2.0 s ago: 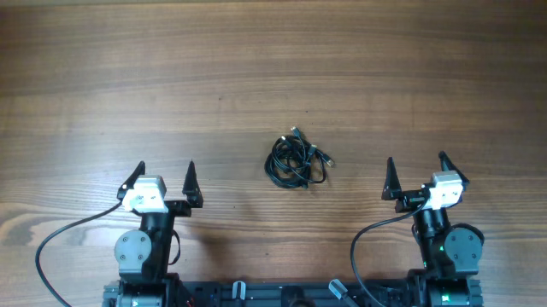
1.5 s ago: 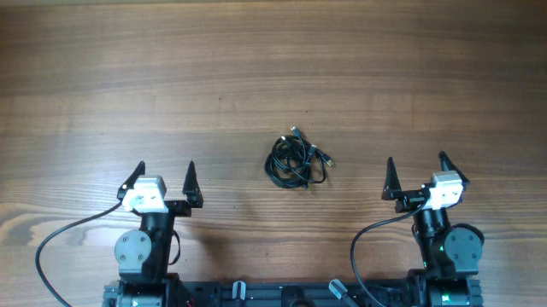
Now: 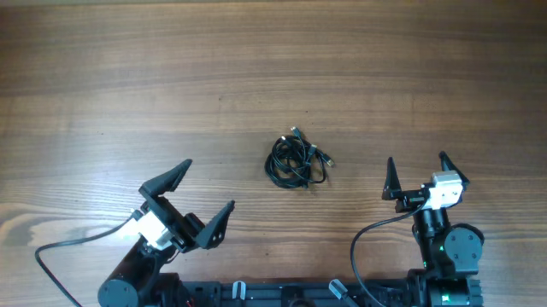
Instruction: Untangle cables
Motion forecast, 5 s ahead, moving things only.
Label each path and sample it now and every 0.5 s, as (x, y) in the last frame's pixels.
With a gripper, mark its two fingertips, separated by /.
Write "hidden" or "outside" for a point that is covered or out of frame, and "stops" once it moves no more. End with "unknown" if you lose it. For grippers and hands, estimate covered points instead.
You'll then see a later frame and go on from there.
loose black USB cable: (303, 159) (303, 159) (303, 159) (303, 159) (303, 159) (303, 159) (303, 159) (303, 159) (303, 158) (303, 150) (305, 118)
robot's left gripper: (189, 160)/(229, 199) (213, 124)/(239, 146) (224, 132)/(265, 128) (260, 159)/(297, 142) (286, 180)/(316, 154) (293, 175)/(307, 160) (293, 179)/(306, 165) (292, 178)/(302, 166) (293, 177)/(300, 169) (296, 160)/(296, 160) (307, 105)/(307, 105)

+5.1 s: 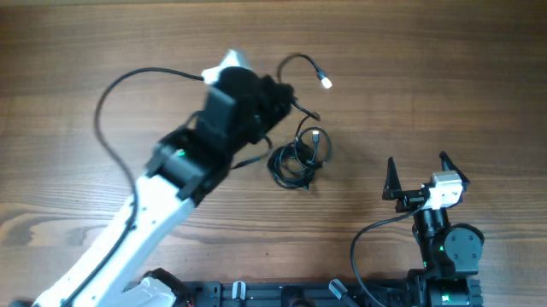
loose black USB cable: (306, 112) (258, 82) (240, 100) (193, 108) (211, 127) (232, 133) (255, 117) (274, 105) (275, 110) (260, 123) (272, 128)
robot's left gripper: (288, 89)/(289, 88) (235, 74)/(235, 74) (223, 92)/(223, 92) (174, 95)/(174, 95) (186, 125)/(186, 125) (223, 114)/(223, 114) (224, 87)/(224, 87) (232, 89)/(232, 89) (239, 95)/(239, 95) (170, 110)/(170, 110) (147, 123)/(151, 117)
robot's right gripper: (391, 159)/(439, 153) (391, 159)/(439, 153) (391, 159)/(439, 153) (391, 159)/(439, 153) (391, 159)/(439, 153) (395, 156)/(390, 160) (367, 126)/(382, 145) (290, 151)/(301, 149) (302, 139)/(303, 139) (319, 141)/(319, 141) (316, 134)/(316, 134)

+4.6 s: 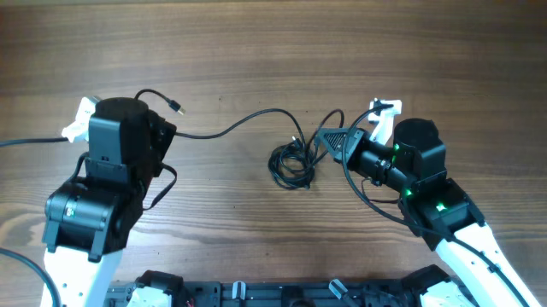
loose black USB cable: (256, 126) (277, 129) (298, 132) (322, 106) (327, 99) (329, 100) (333, 99) (352, 91) (355, 91) (345, 86) (328, 97)
robot's left gripper: (155, 121)/(155, 121) (145, 128)/(154, 112) (181, 130)/(216, 102) (213, 136)/(243, 109) (228, 134)/(260, 119) (239, 138)/(271, 126) (240, 137)/(263, 102) (263, 144)/(287, 107) (305, 141)/(323, 120) (297, 123)/(297, 122) (226, 103)/(226, 103)
robot's right gripper: (321, 132)/(321, 132) (314, 135)/(315, 136) (313, 122)/(313, 122) (336, 78)/(336, 78) (345, 68)/(345, 68) (345, 69)/(344, 70) (347, 69)/(346, 69) (384, 54)/(384, 54) (385, 54)/(384, 54) (379, 55)/(379, 55) (387, 63)/(387, 63)

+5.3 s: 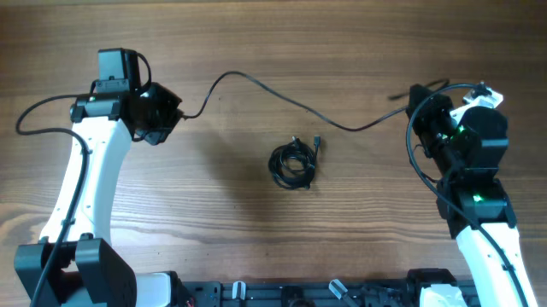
loose black USB cable: (316, 106) (302, 127) (307, 135) (335, 143) (341, 145) (341, 145) (335, 137) (342, 99) (368, 43) hidden (468, 65)
robot's left gripper: (179, 115)/(179, 115) (132, 127)/(133, 126) (109, 135)/(109, 134) (112, 122)/(121, 94) (114, 140)/(127, 99) (115, 142)/(128, 101) stops
robot's right gripper: (415, 89)/(415, 90) (429, 111)/(430, 112) (441, 110)/(441, 111) (439, 105)/(445, 112) (387, 93)/(413, 118) (331, 144)/(363, 136) (338, 148)/(341, 146) (336, 91)/(337, 91) (431, 39)/(432, 39) outside (469, 38)/(507, 57)

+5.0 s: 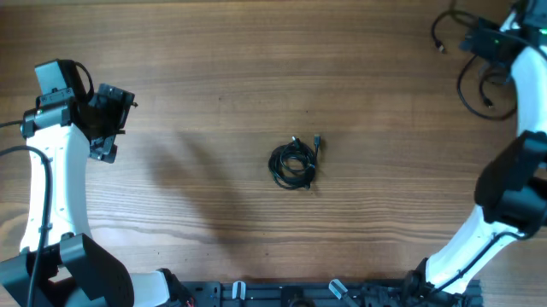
loose black USB cable: (468, 65) (468, 65) (468, 65) (451, 55) (447, 53) (445, 53) (457, 57) (505, 74) (506, 81) (485, 60) (484, 60)
robot's right gripper: (473, 42)/(511, 62) (487, 107)/(505, 126) (487, 105)/(498, 118) (507, 53)/(507, 53) (434, 62)/(462, 85) (419, 74)/(453, 78) (440, 86)/(452, 87) (504, 52)/(514, 55) (499, 115)/(527, 139) (444, 82)/(446, 86) (466, 83)/(486, 100)

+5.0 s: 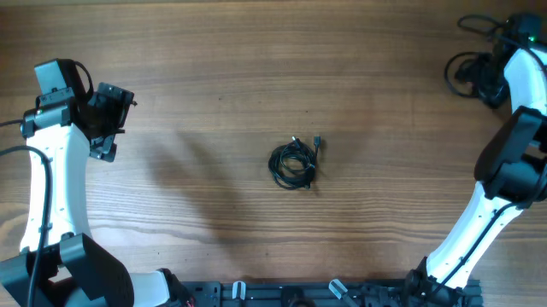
loose black USB cable: (484, 60) (466, 54) (450, 46) stops
robot's left gripper: (115, 143)/(129, 102) (115, 143)/(129, 102) (115, 143)/(129, 102) (126, 142)/(144, 104) (192, 149)/(226, 126) (213, 161)/(250, 142) (205, 170)/(241, 147) (245, 173)/(273, 158) stops
robot's right gripper: (466, 83)/(486, 100) (474, 94)/(477, 97) (450, 36)/(461, 57) (468, 47)/(495, 67) (377, 77)/(419, 93) (305, 117)/(349, 125) (303, 109)/(346, 117) (301, 103)/(343, 110) (300, 101)/(342, 108) (300, 101)/(342, 108) (296, 89)/(338, 97)

